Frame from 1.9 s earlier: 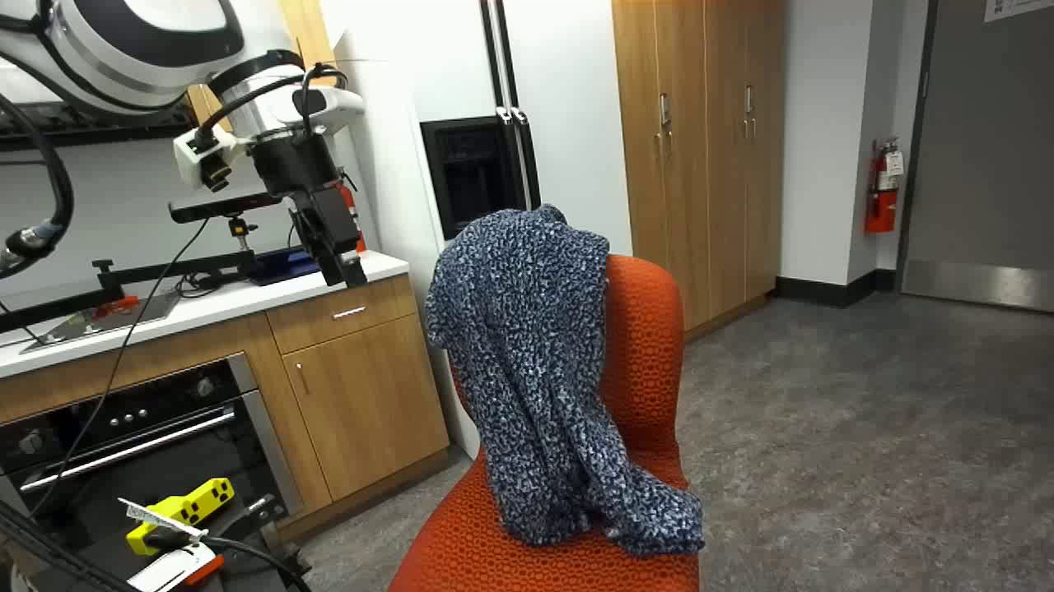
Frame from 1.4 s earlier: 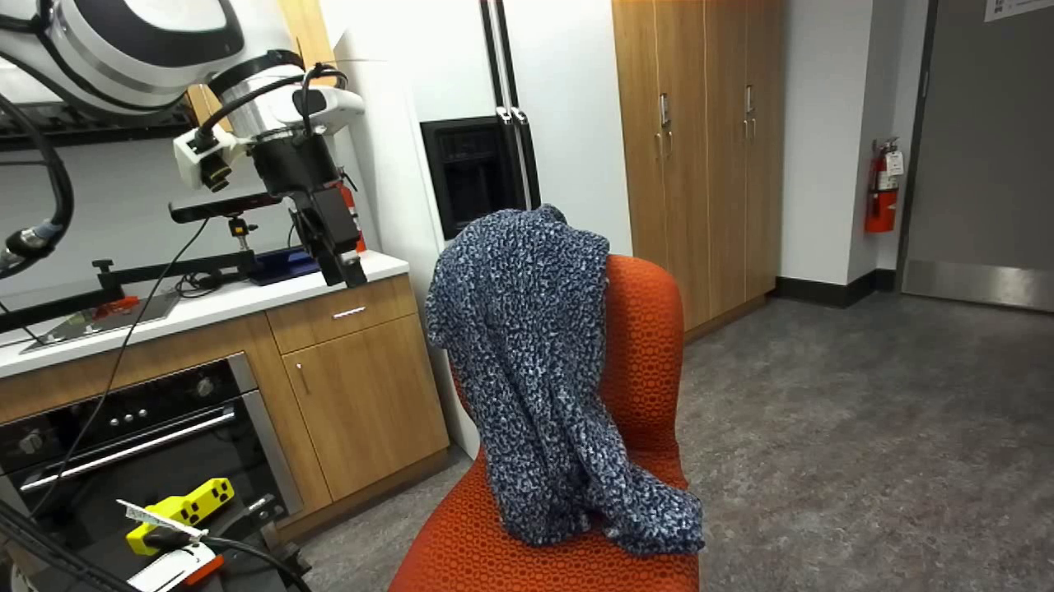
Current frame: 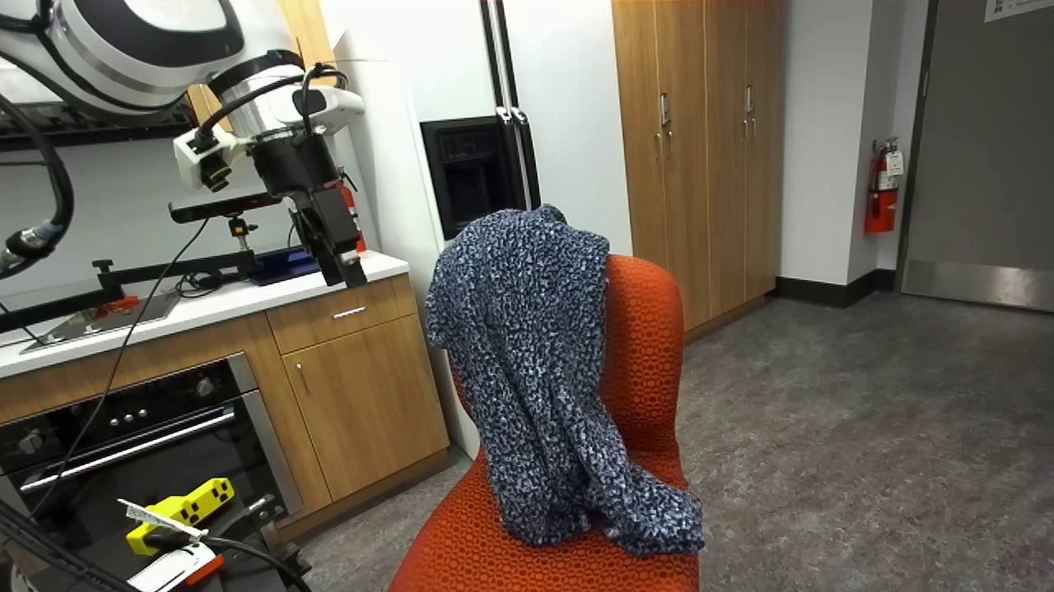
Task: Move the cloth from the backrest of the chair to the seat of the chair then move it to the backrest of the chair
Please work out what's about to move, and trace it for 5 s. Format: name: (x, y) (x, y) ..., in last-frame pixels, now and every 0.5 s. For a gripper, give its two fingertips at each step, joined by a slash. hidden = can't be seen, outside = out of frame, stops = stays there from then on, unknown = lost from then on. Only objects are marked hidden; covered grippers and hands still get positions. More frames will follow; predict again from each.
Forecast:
gripper: (359, 283)/(339, 283) (359, 283)/(339, 283) (359, 283)/(339, 283) (384, 267)/(360, 270) (431, 264)/(402, 266) (420, 258)/(391, 262) (432, 206)/(399, 217) (455, 199)/(421, 210) (462, 204)/(427, 214) (487, 238)/(451, 244) (493, 253)/(456, 259)

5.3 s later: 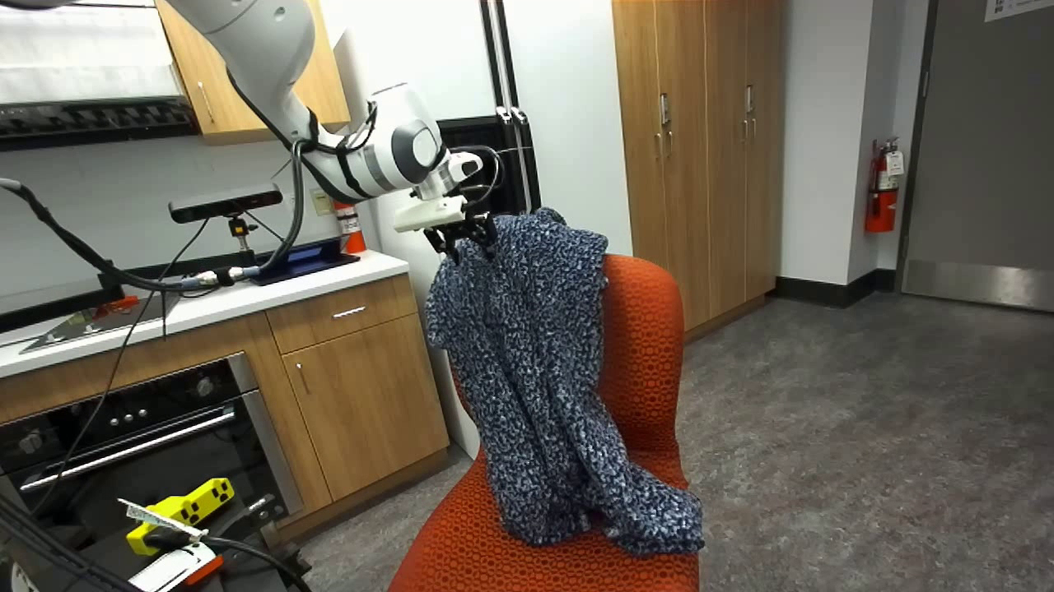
blue speckled knit cloth: (542, 383) (545, 383) (548, 381) (521, 375) (491, 379) (466, 399) (450, 411) (479, 415) (513, 460) (530, 498) (530, 498)
gripper: (490, 260)/(462, 265) (494, 262)/(485, 264) (491, 250)/(487, 250) (461, 233)/(457, 234) (420, 231)/(416, 231) (388, 236)/(385, 236) (374, 237)/(371, 237) (447, 251)/(443, 251) (489, 265)/(475, 266) (489, 260)/(453, 262) (487, 262)/(451, 262)

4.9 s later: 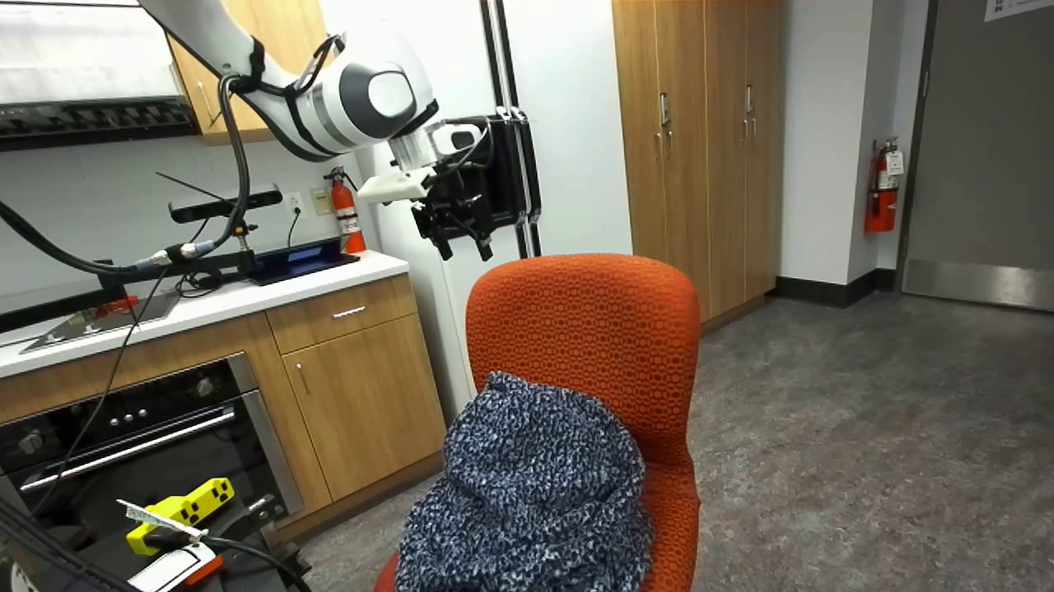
blue speckled knit cloth: (530, 498) (530, 498) (530, 498) (530, 498) (530, 500) (530, 500) (526, 491) (513, 455) (524, 402) (540, 346) (559, 305)
gripper: (487, 258)/(450, 259) (486, 298)/(452, 295) (496, 349)/(461, 343) (500, 399)/(465, 391) (515, 426)/(481, 418) (520, 424)/(504, 421) (501, 370)/(499, 370) (492, 274)/(490, 274) (492, 156)/(490, 156) (535, 70)/(533, 70) (569, 30)/(567, 31)

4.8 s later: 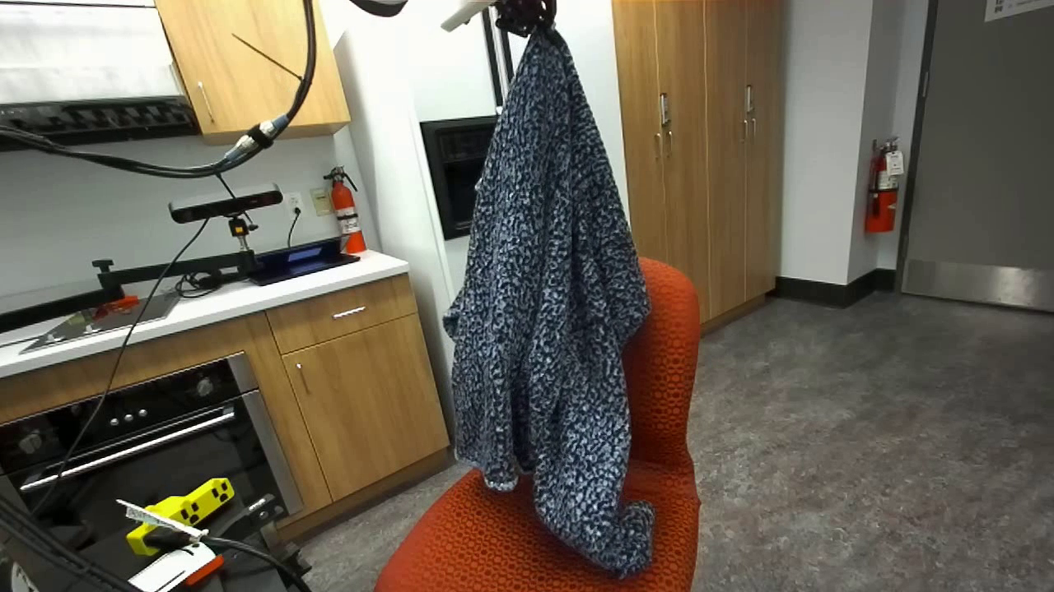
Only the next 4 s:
blue speckled knit cloth: (550, 312) (562, 308) (562, 321) (561, 333) (559, 354) (557, 385) stops
gripper: (559, 42)/(557, 43) (576, 42)/(575, 44) (592, 78)/(579, 85) (595, 73)/(565, 91) (576, 97)/(542, 115) (556, 113)/(520, 129) (543, 96)/(507, 113) (520, 83)/(486, 102) (521, 85)/(486, 103)

